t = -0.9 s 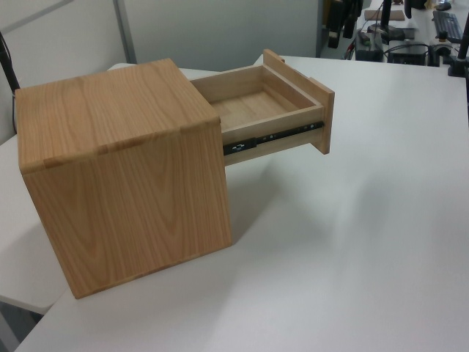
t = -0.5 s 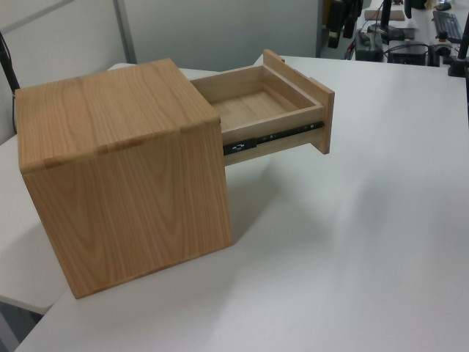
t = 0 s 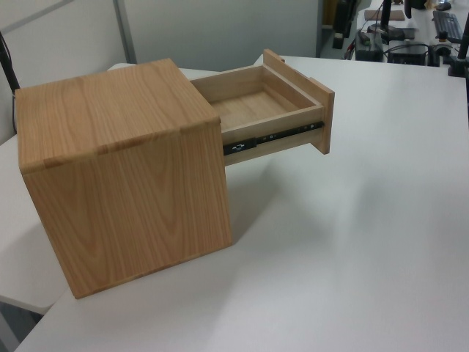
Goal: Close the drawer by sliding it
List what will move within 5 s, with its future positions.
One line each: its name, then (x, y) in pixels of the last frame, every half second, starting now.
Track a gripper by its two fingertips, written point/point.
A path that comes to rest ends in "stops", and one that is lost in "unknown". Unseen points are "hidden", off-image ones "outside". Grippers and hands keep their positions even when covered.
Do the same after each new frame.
wooden drawer with black handle: (252, 109) (252, 109) (252, 109) (248, 110) (233, 113) (210, 119) (182, 125) (161, 130) (147, 134) stops
gripper: (344, 38)/(337, 49) (344, 46)/(347, 57) (336, 77)/(336, 77) (317, 87)/(317, 87) (300, 88)/(300, 88) (278, 104)/(278, 104) (247, 110)/(247, 110) (226, 114)/(226, 114) (212, 118)/(212, 118) (210, 117)/(210, 117) (231, 116)/(231, 116)

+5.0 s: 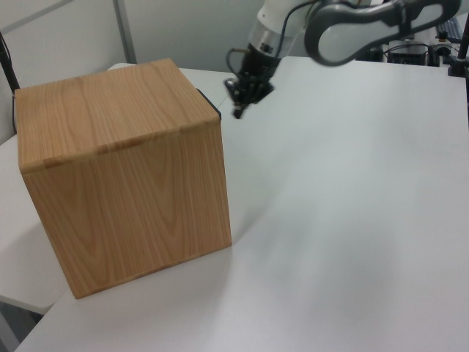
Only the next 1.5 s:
gripper: (234, 116)/(234, 116) (306, 78)/(306, 78) (352, 45)/(351, 46) (362, 29)/(357, 39)

